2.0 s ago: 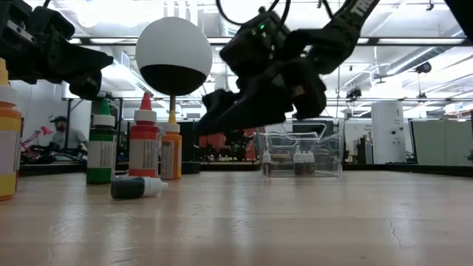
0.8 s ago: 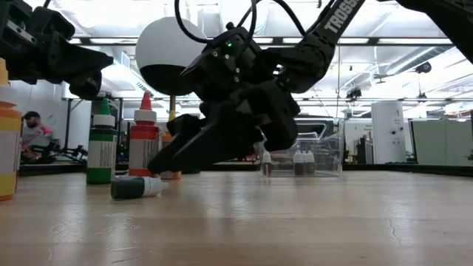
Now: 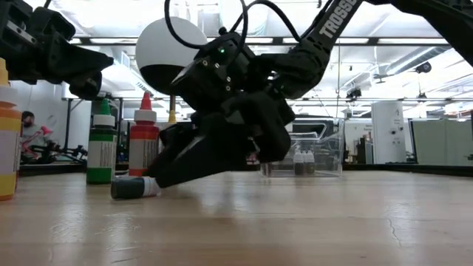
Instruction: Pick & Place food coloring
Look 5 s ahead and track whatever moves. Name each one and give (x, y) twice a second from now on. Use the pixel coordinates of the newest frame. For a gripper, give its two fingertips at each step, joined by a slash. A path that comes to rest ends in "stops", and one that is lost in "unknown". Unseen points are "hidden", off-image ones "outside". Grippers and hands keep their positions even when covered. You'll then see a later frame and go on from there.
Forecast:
small dark green dropper bottle: (137, 188) (137, 188) (137, 188) (142, 177) (156, 156) (210, 98) (253, 72) (272, 86) (283, 101) (282, 124) (281, 144)
robot's right gripper: (162, 180)/(145, 181) (166, 191)/(150, 191) (163, 193)/(154, 193) (161, 193)/(157, 194) (175, 162)/(171, 163) (227, 101)/(222, 103) (264, 73)/(260, 73) (282, 82)/(278, 81) (288, 97)/(285, 96) (287, 124)/(284, 123) (283, 141)/(280, 140)

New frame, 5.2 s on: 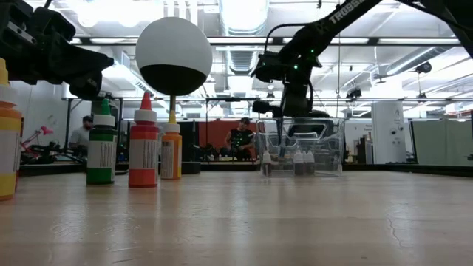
small dark green dropper bottle: (282, 149) (285, 159) (285, 163) stops
robot's right gripper: (284, 145)/(281, 144) (288, 156)/(285, 156) (287, 159)/(281, 158) (288, 158)/(277, 156) (280, 143)/(267, 138) (280, 111)/(265, 103) (286, 76)/(274, 70) (309, 33)/(302, 40) (401, 0)/(378, 23) outside outside

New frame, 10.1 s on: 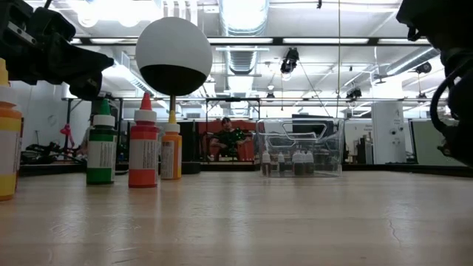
small dark red dropper bottle: hidden hidden hidden (423, 80) (359, 34) (327, 18) (308, 27) (294, 56) (281, 84) (274, 108) (276, 128)
robot's right gripper: outside outside outside (409, 75)/(407, 81) (357, 31)/(355, 35) (320, 10)/(319, 13) (304, 18)/(303, 21) (282, 56)/(282, 57) (271, 87)/(272, 88) (271, 108)/(272, 109) (273, 125)/(275, 126)

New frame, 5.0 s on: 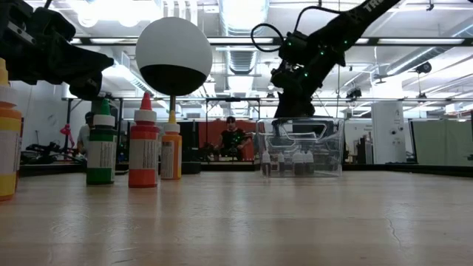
small dark red dropper bottle: (276, 128) (275, 141) (273, 150) (271, 156) (270, 155) (272, 159) stops
robot's right gripper: (273, 125)/(275, 126) (269, 136)/(271, 136) (269, 149)/(270, 149) (263, 152)/(264, 152) (261, 148)/(262, 148) (265, 156)/(265, 156) (267, 159)/(267, 159) (269, 161)/(270, 161) (269, 145)/(271, 146) (272, 111)/(273, 113) (288, 56)/(283, 64)

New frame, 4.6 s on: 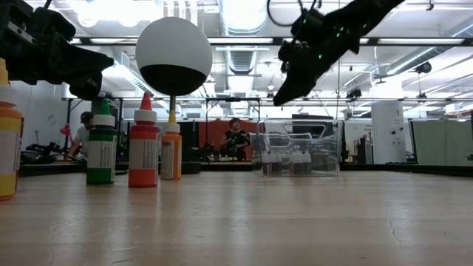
small dark olive dropper bottle: hidden hidden hidden hidden hidden hidden hidden hidden hidden (409, 18) (367, 1)
robot's right gripper: (273, 103)/(274, 105) (297, 43)/(290, 54) outside/(340, 5) outside/(436, 29) outside/(465, 66) outside outside outside outside outside (341, 4)/(336, 8)

